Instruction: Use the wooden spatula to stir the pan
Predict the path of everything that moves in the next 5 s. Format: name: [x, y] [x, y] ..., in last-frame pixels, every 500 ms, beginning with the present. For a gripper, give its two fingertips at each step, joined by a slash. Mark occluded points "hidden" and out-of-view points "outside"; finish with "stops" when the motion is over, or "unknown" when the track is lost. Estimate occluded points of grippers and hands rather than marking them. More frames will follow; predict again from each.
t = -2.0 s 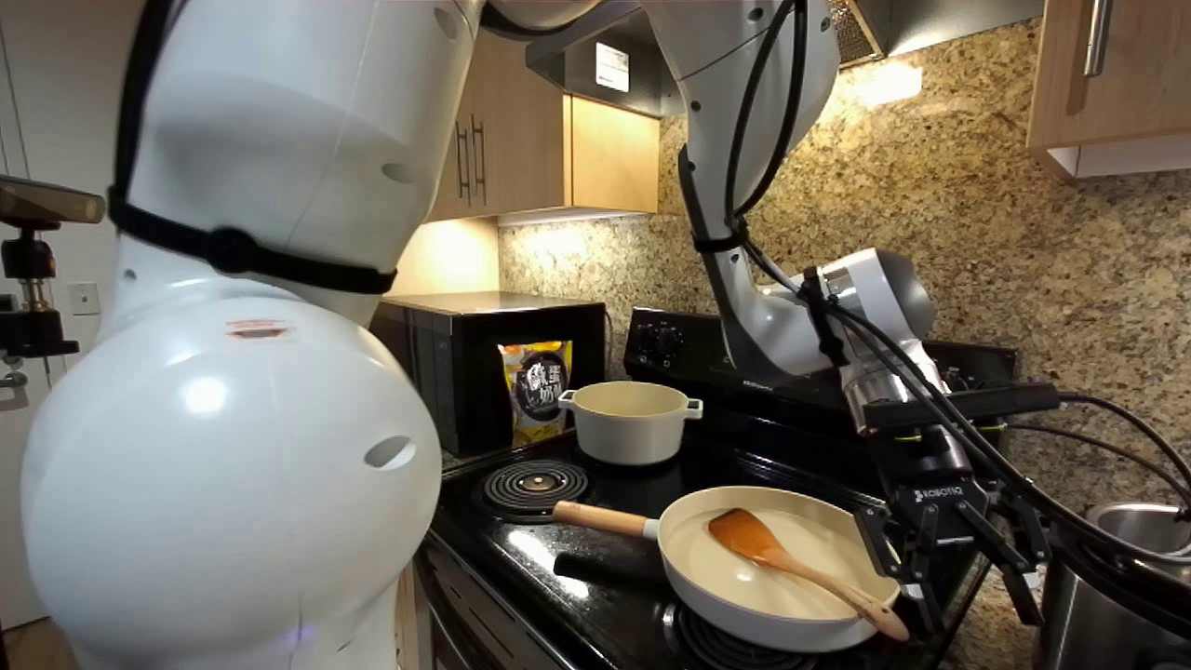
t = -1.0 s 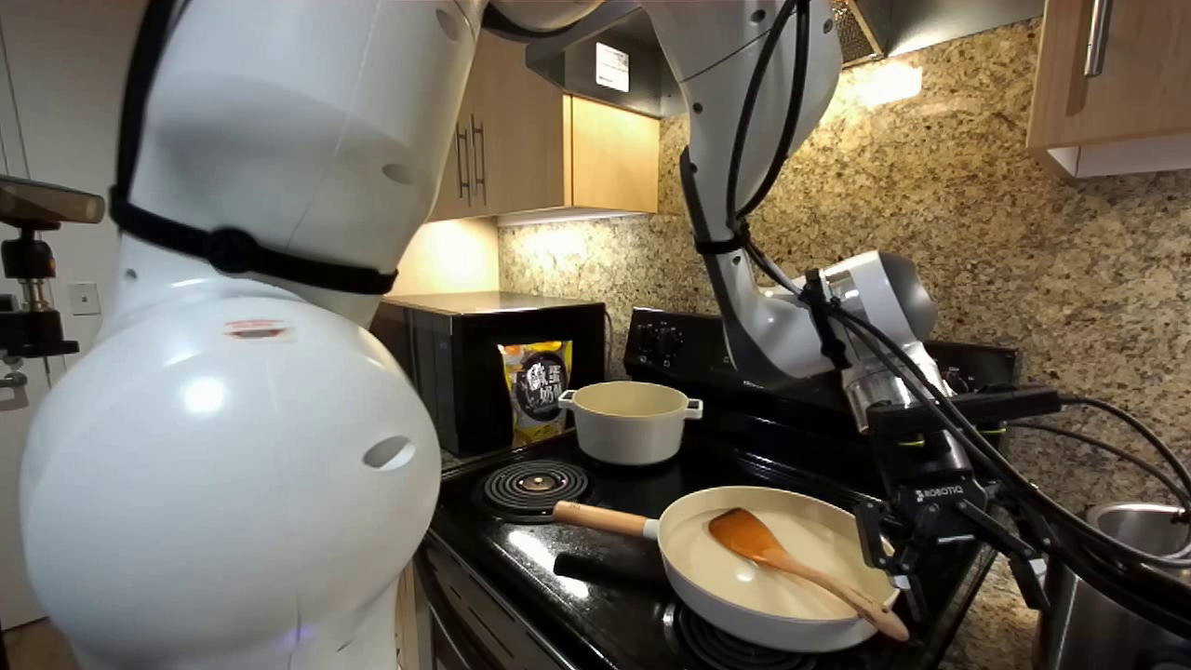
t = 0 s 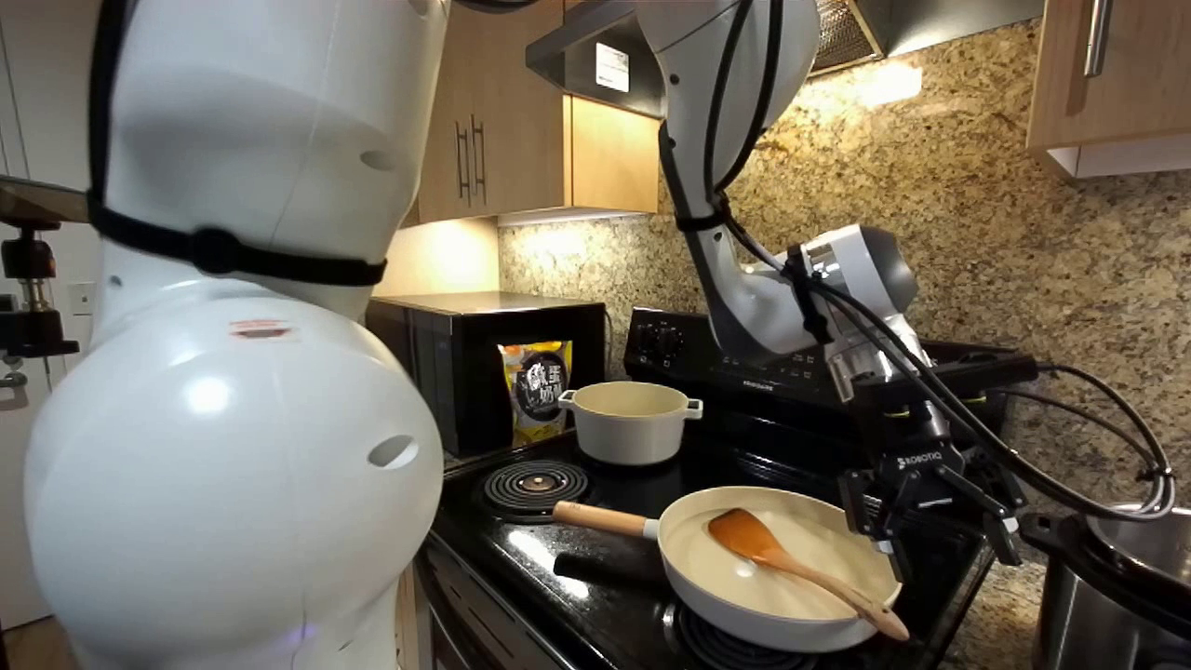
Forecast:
wooden spatula: [804, 571] [804, 571] [804, 571] [804, 571] [804, 571] [804, 571] [804, 571] [806, 570] [810, 560] [815, 561] [825, 558]
gripper: [1009, 564]/[912, 581] [948, 569]/[858, 586] [932, 591]/[842, 607] [941, 611]/[850, 626] [944, 615]/[854, 632] [943, 621]/[857, 638] [939, 630]/[866, 645] [923, 642]/[891, 649] [918, 649]/[918, 649] [926, 644]/[925, 645] [939, 634]/[937, 635]

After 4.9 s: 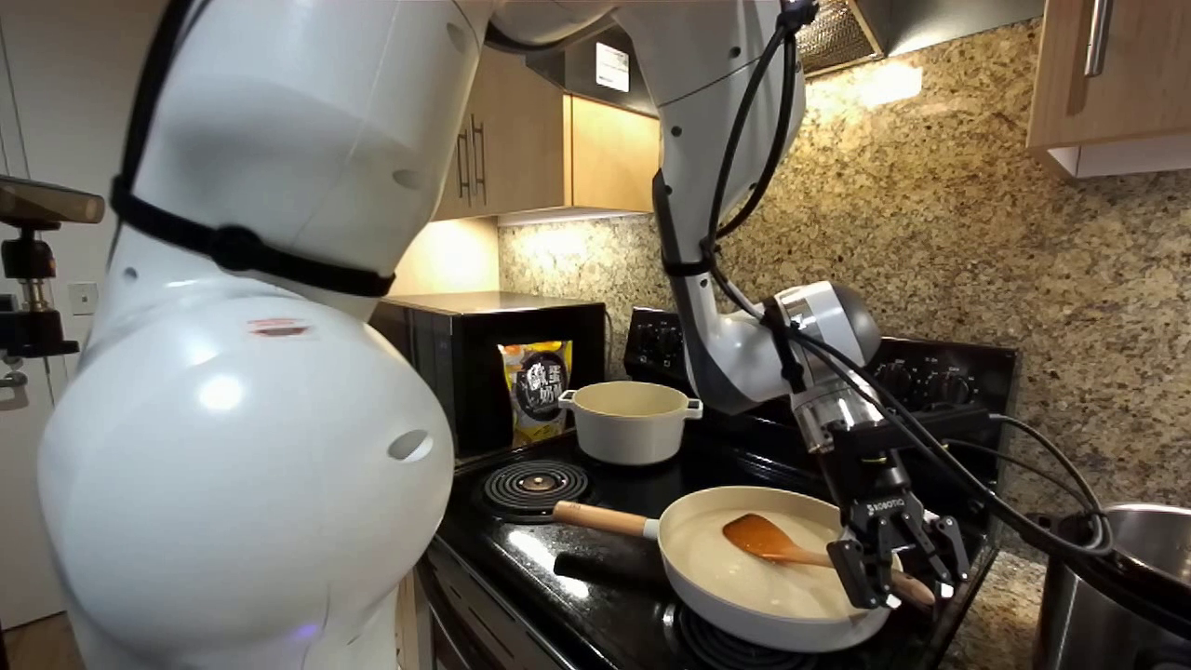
gripper: [938, 635]/[935, 636] [943, 633]/[941, 633] [946, 635]/[944, 635] [948, 639]/[946, 639] [955, 642]/[937, 647] [972, 631]/[913, 647] [975, 614]/[892, 637] [949, 612]/[871, 635] [949, 601]/[871, 625] [950, 602]/[883, 624] [936, 618]/[908, 628]

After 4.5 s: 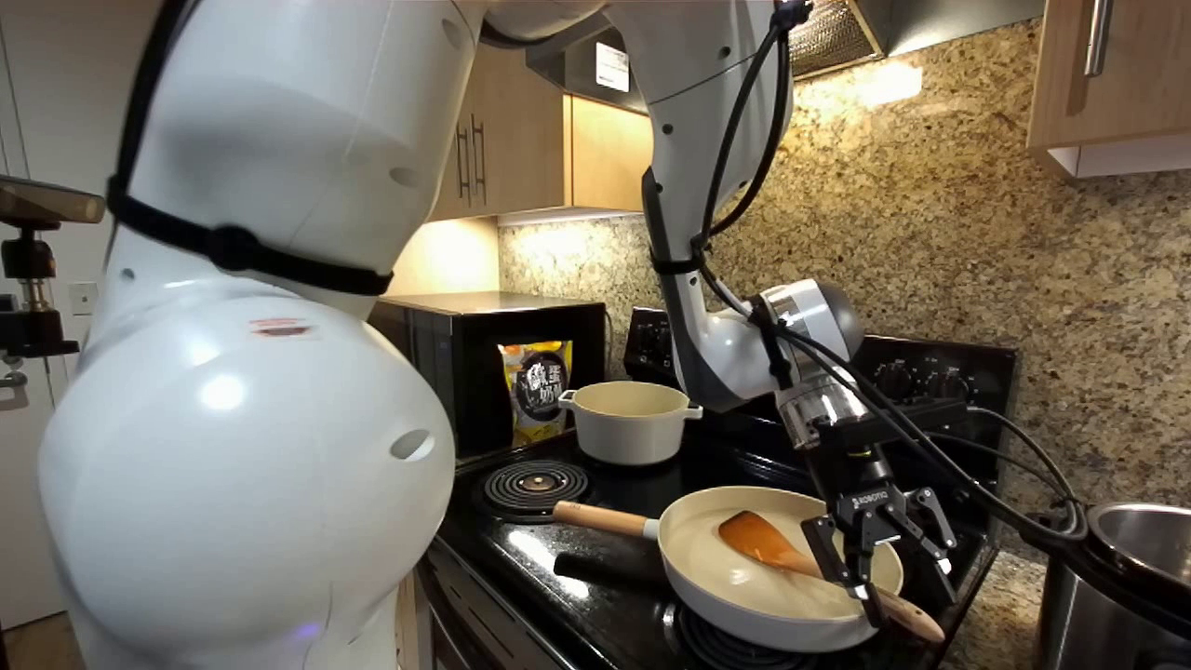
wooden spatula: [826, 573] [827, 573] [828, 573] [853, 570] [883, 566] [912, 562] [871, 536] [823, 536] [822, 560] [862, 599] [934, 607]
gripper: [949, 603]/[885, 625] [935, 619]/[909, 628] [933, 620]/[912, 627] [948, 620]/[926, 627] [989, 610]/[962, 617] [1026, 561]/[998, 568] [963, 521]/[939, 528] [912, 532]/[891, 538] [911, 575]/[890, 580] [963, 627]/[936, 633] [1081, 656]/[1046, 660]

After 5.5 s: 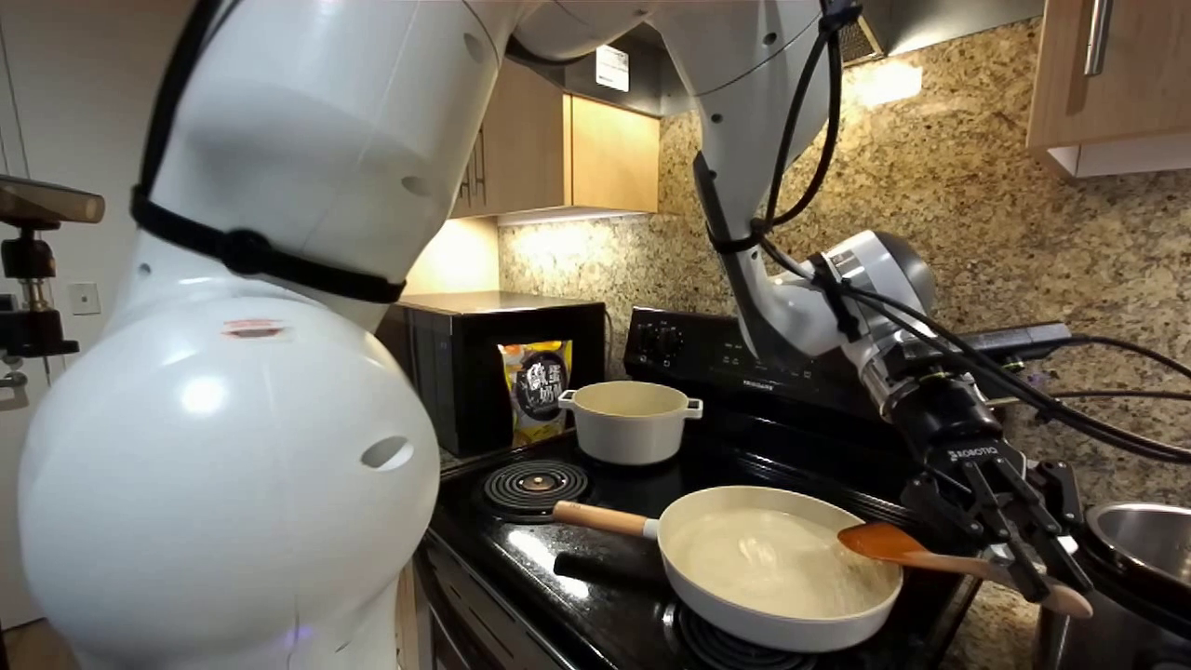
wooden spatula: [958, 566] [929, 545] [911, 548] [887, 567] [883, 569] [842, 554] [800, 556] [800, 595] [836, 602] [836, 595] [817, 575]
gripper: [1083, 593]/[1048, 597] [1038, 562]/[1009, 567] [1022, 572]/[993, 577] [984, 589]/[956, 595] [982, 595]/[954, 600] [937, 562]/[912, 568] [885, 573]/[862, 579] [905, 647]/[880, 654] outside [966, 647]/[939, 655] [909, 609]/[888, 618]

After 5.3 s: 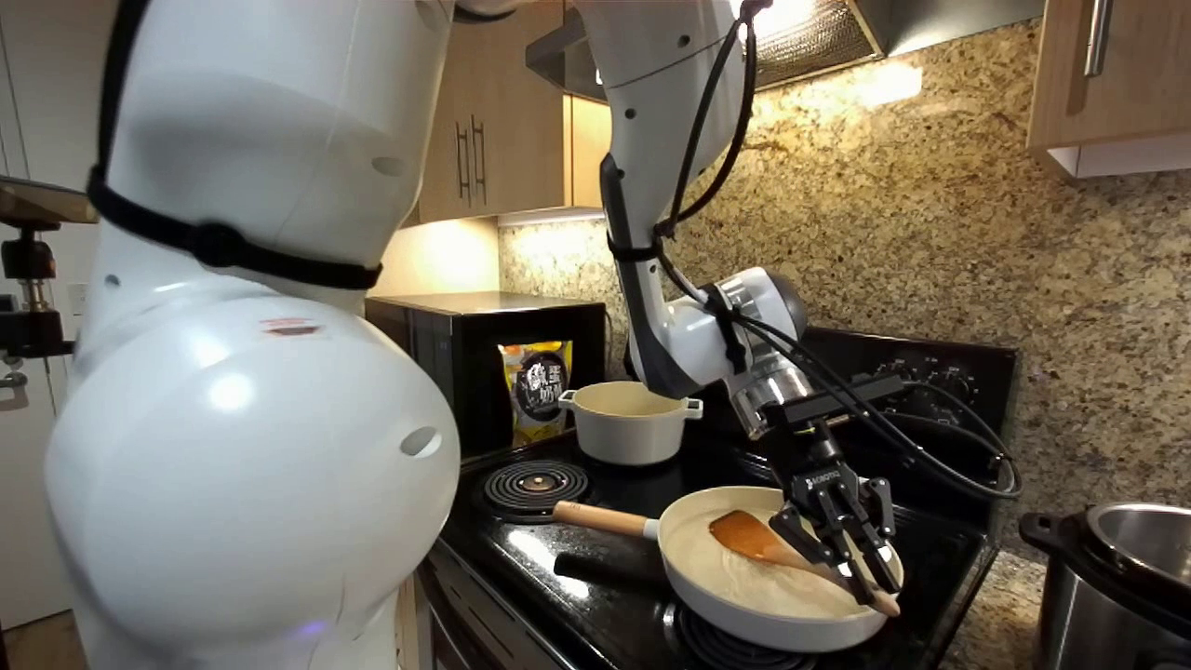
wooden spatula: [800, 560] [801, 547] [814, 538] [815, 531] [806, 530] [790, 555] [797, 590] [842, 603] [877, 583] [858, 560] [808, 567]
gripper: [892, 592]/[872, 601] [892, 564]/[871, 572] [899, 542]/[878, 549] [904, 525]/[881, 532] [889, 527]/[867, 533] [873, 565]/[850, 570] [885, 643]/[857, 647] [948, 655]/[915, 657] [986, 601]/[953, 603] [945, 558]/[917, 561] [877, 552]/[853, 555]

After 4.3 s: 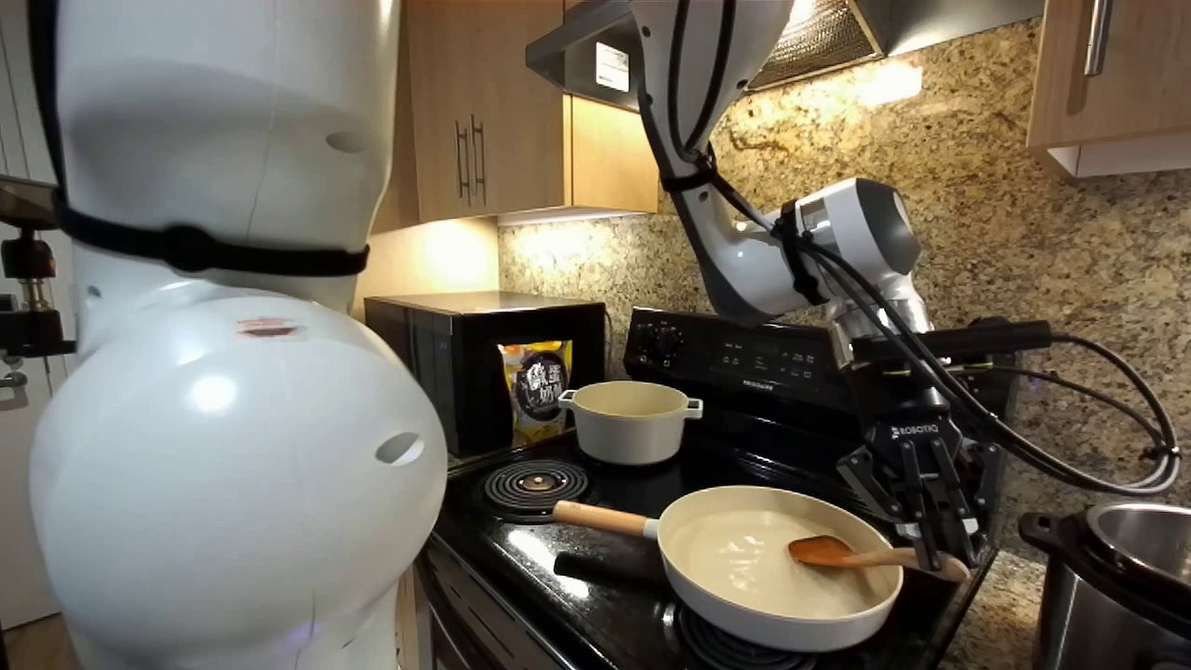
wooden spatula: [875, 558] [824, 565] [774, 571] [737, 577] [727, 583] [738, 581] [801, 567] [807, 566] stops
gripper: [966, 568]/[936, 570] [900, 547]/[875, 550] [838, 581]/[814, 584] [814, 614]/[789, 617] [796, 618]/[768, 620] [829, 635]/[798, 635] outside outside outside outside outside/[1032, 645]

